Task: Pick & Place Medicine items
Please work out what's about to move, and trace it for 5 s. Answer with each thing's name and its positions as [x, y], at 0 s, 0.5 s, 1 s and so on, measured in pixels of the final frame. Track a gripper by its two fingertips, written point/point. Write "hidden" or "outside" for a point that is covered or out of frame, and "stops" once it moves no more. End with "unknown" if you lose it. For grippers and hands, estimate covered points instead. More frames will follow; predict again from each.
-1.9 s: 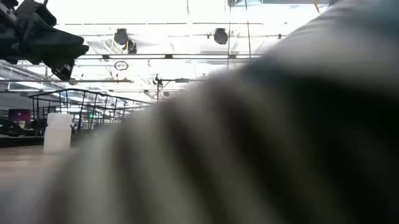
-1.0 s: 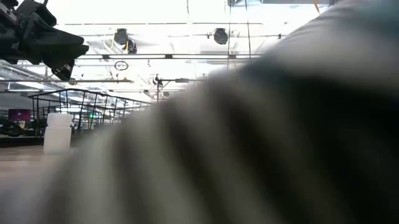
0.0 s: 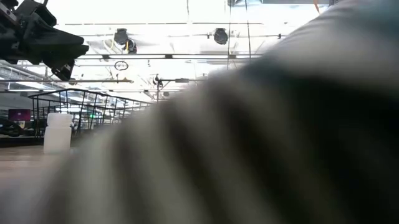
robot's right gripper: [315, 73]/[308, 78] [315, 73]/[308, 78] [315, 73]/[308, 78] [315, 73]/[308, 78] [315, 73]/[308, 78] [315, 73]/[308, 78] [315, 44]/[307, 56] [295, 63]/[300, 73] [296, 116]/[309, 119] [308, 141]/[325, 140] [303, 149]/[321, 148]

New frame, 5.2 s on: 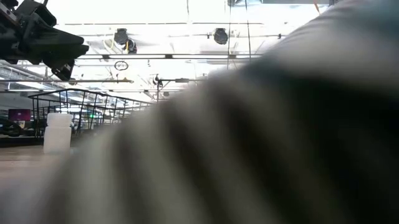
robot's right gripper: [299, 149]/[317, 149] [294, 142]/[313, 144] [291, 140]/[309, 142] [295, 141]/[307, 142] [298, 142]/[304, 143] [291, 145]/[306, 145] [290, 142]/[306, 140] [287, 137]/[302, 136] [289, 138]/[301, 137] [293, 139]/[300, 138] [291, 141]/[292, 141]

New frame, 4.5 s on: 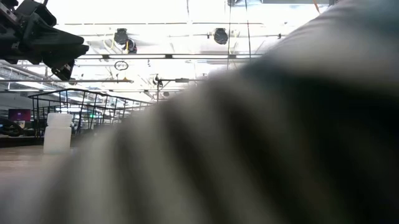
robot's right gripper: [293, 139]/[300, 138] [291, 141]/[292, 141] [280, 130]/[288, 130] [280, 122]/[292, 121] [283, 138]/[296, 137] [286, 142]/[294, 141] [285, 147]/[291, 146] [277, 151]/[282, 150] [271, 123]/[274, 122] [281, 92]/[283, 96] [301, 120]/[305, 122]

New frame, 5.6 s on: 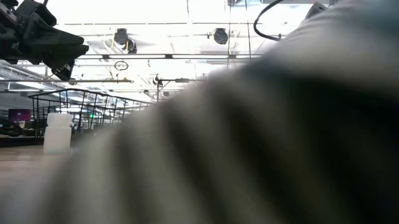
robot's right gripper: [287, 129]/[290, 130] [289, 120]/[293, 120] [303, 119]/[309, 117] [269, 95]/[273, 99] [247, 95]/[250, 98] [248, 132]/[251, 132] [245, 133]/[248, 132] [243, 129]/[245, 129] [245, 130]/[247, 129] [246, 150]/[248, 148] [247, 147]/[249, 145]

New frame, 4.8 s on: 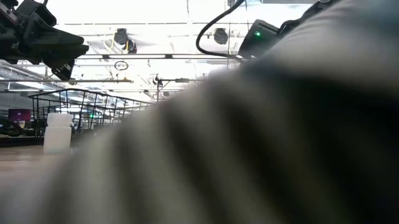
robot's right gripper: [246, 148]/[249, 146] [246, 147]/[249, 144] [253, 117]/[254, 119] outside outside outside outside outside outside outside outside

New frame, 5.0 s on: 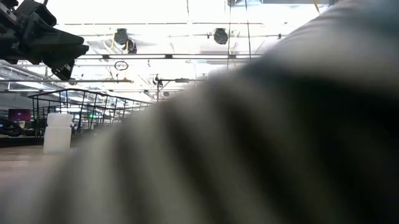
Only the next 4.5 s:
robot's right gripper: outside outside outside outside outside/[383, 111] [318, 96]/[313, 96] [278, 105]/[276, 104] [266, 103]/[263, 104] [282, 110]/[278, 110] [280, 130]/[276, 129]

